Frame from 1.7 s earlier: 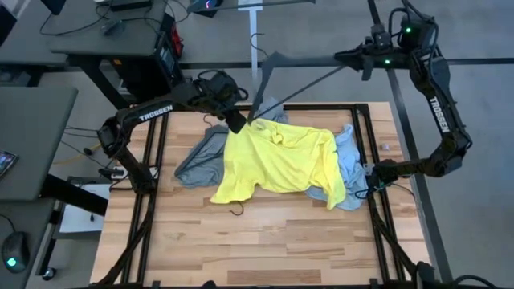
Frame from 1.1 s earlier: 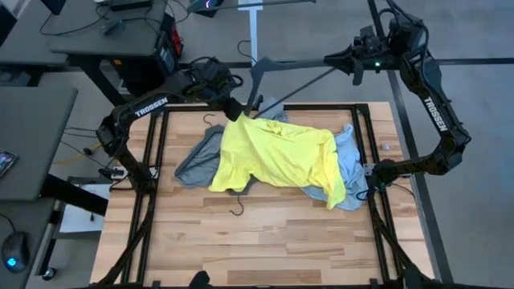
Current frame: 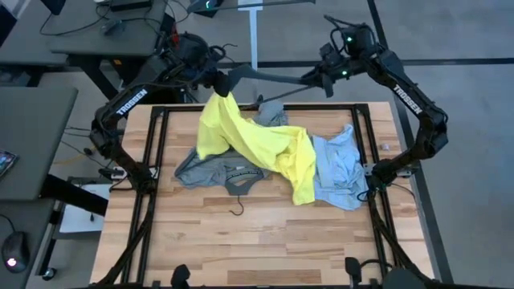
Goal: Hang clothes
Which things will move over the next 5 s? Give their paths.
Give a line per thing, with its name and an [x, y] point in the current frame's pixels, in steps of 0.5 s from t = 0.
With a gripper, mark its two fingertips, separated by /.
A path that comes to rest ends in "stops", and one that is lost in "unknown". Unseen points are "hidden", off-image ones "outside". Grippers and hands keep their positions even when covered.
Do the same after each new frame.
yellow t-shirt: [259, 143] [252, 139] [244, 136] [244, 148] [245, 153] stops
dark gray hanger: [259, 85] [248, 89] [239, 93] [235, 102] [245, 131] [257, 167] [257, 191] stops
robot's left gripper: [233, 82]/[233, 82] [224, 67]/[224, 67] [227, 68]/[227, 68] [222, 70]/[226, 75] [217, 92]/[220, 97] [220, 96]/[222, 101] [218, 100]/[221, 105] [211, 113]/[213, 117] [201, 139]/[203, 144] [206, 138]/[207, 143] [213, 137]/[213, 137]
robot's right gripper: [298, 83]/[298, 82] [293, 96]/[293, 95] [280, 103]/[280, 102] [276, 105]/[276, 104] [293, 121]/[293, 121] [293, 165]/[293, 165] [307, 187]/[308, 185] [288, 150]/[288, 145] [283, 139]/[284, 135] stops

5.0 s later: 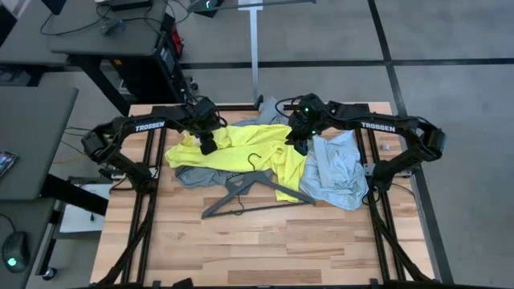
yellow t-shirt: [245, 153] [246, 150] [248, 147] [248, 145] [249, 143] [251, 142] [250, 144] [249, 148] [249, 149] [250, 151] [252, 154]
robot's left gripper: [213, 137]/[213, 137] [233, 108]/[233, 108] [237, 106]/[237, 106] [236, 108]/[236, 108] [235, 110]/[235, 110] [233, 111]/[233, 111] [235, 114]/[235, 114] [236, 113]/[236, 113] [241, 119]/[241, 119] [230, 113]/[231, 117] [231, 128]/[232, 133]
robot's right gripper: [284, 143]/[285, 139] [274, 115]/[275, 110] [257, 113]/[259, 107] [239, 115]/[243, 108] [269, 117]/[269, 117] [308, 117]/[308, 117] [261, 111]/[264, 104] [236, 115]/[240, 107] [237, 124]/[239, 118] [254, 126]/[254, 126] [260, 150]/[260, 150]

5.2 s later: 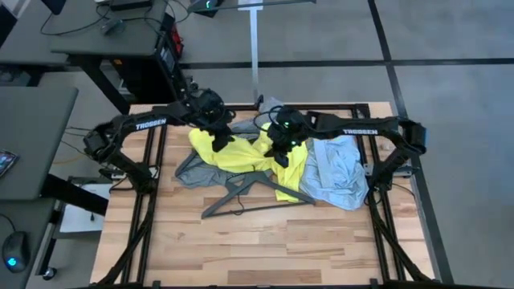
robot's left gripper: [234, 136]/[235, 141] [257, 142]/[258, 146] [260, 152]/[260, 155] [254, 166]/[254, 166] [246, 198]/[246, 198] [257, 171]/[259, 175] [265, 179]/[267, 183] [272, 179]/[273, 183] [274, 172]/[275, 174] [280, 162]/[280, 162] [279, 155]/[279, 155]
robot's right gripper: [264, 155]/[264, 155] [283, 160]/[283, 160] [289, 164]/[289, 164] [289, 157]/[289, 157] [289, 172]/[289, 172] [293, 171]/[292, 164] [294, 174]/[293, 167] [293, 174]/[292, 167] [293, 180]/[292, 172] [287, 168]/[288, 160] [286, 167]/[287, 164]

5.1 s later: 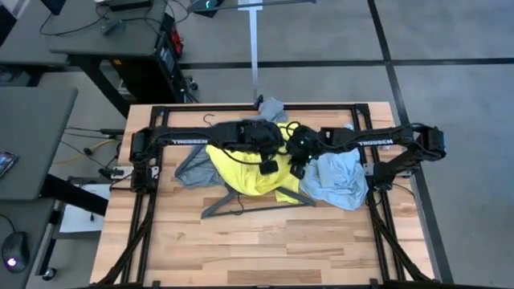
robot's left gripper: [276, 146]/[276, 146] [266, 161]/[266, 161] [259, 173]/[262, 177] [253, 180]/[256, 186] [243, 176]/[243, 176] [232, 150]/[232, 150] [236, 144]/[236, 144] [233, 141]/[233, 141] [230, 152]/[230, 152] [232, 157]/[232, 158] [217, 166]/[219, 171]
robot's right gripper: [287, 163]/[287, 162] [287, 158]/[287, 158] [287, 158]/[287, 158] [287, 158]/[287, 158] [289, 159]/[289, 159] [285, 154]/[285, 154] [290, 153]/[291, 150] [295, 195]/[297, 188] [277, 194]/[280, 189] [273, 199]/[275, 194] [272, 196]/[275, 192]

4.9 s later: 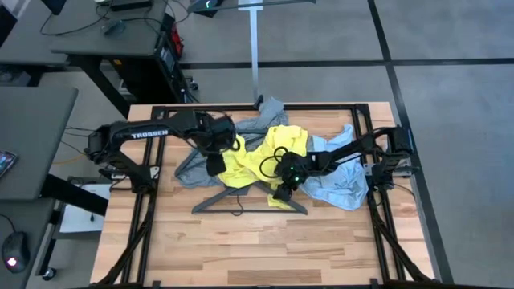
dark gray hanger: [250, 197] [251, 196] [251, 199] [244, 204] [240, 205] [241, 205] [241, 205] [242, 211] [244, 221] [245, 231] [259, 155]
robot's left gripper: [218, 160]/[220, 164] [226, 186]/[228, 189] [230, 187]/[231, 191] [229, 187]/[230, 191] [213, 181]/[214, 185] [192, 200]/[194, 205] [203, 199]/[205, 205] [210, 202]/[211, 205] [216, 193]/[217, 196] [211, 214]/[211, 216] [228, 142]/[229, 145]
robot's right gripper: [272, 198]/[275, 193] [272, 195]/[275, 190] [266, 193]/[269, 190] [263, 204]/[266, 202] [263, 196]/[266, 194] [263, 197]/[267, 193] [263, 197]/[266, 193] [263, 197]/[267, 193] [262, 196]/[265, 193] [274, 175]/[275, 168] [294, 139]/[294, 134]

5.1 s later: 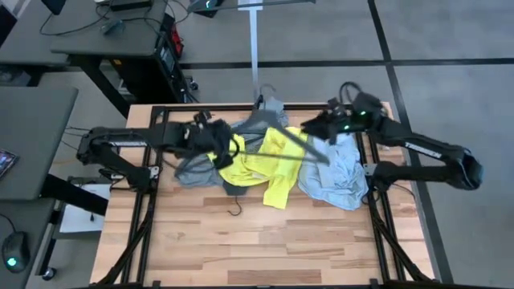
dark gray hanger: [263, 136] [269, 117] [267, 115] [266, 113] [264, 112] [264, 110] [273, 106] [284, 102] [296, 97] [296, 100] [297, 103]
robot's left gripper: [227, 131]/[228, 134] [232, 114]/[234, 118] [230, 111]/[232, 115] [229, 110]/[231, 113] [229, 109]/[231, 112] [229, 109]/[231, 113] [230, 109]/[235, 119] [233, 124]/[238, 133] [242, 152]/[245, 161] [244, 158]/[245, 167] [243, 156]/[246, 165]
robot's right gripper: [301, 129]/[300, 124] [304, 116]/[303, 111] [299, 118]/[298, 113] [296, 120]/[296, 116] [296, 122]/[296, 120] [296, 117]/[296, 115] [296, 114]/[296, 112] [307, 120]/[308, 116] [327, 113]/[328, 108] [328, 117]/[329, 113] [329, 119]/[329, 114]

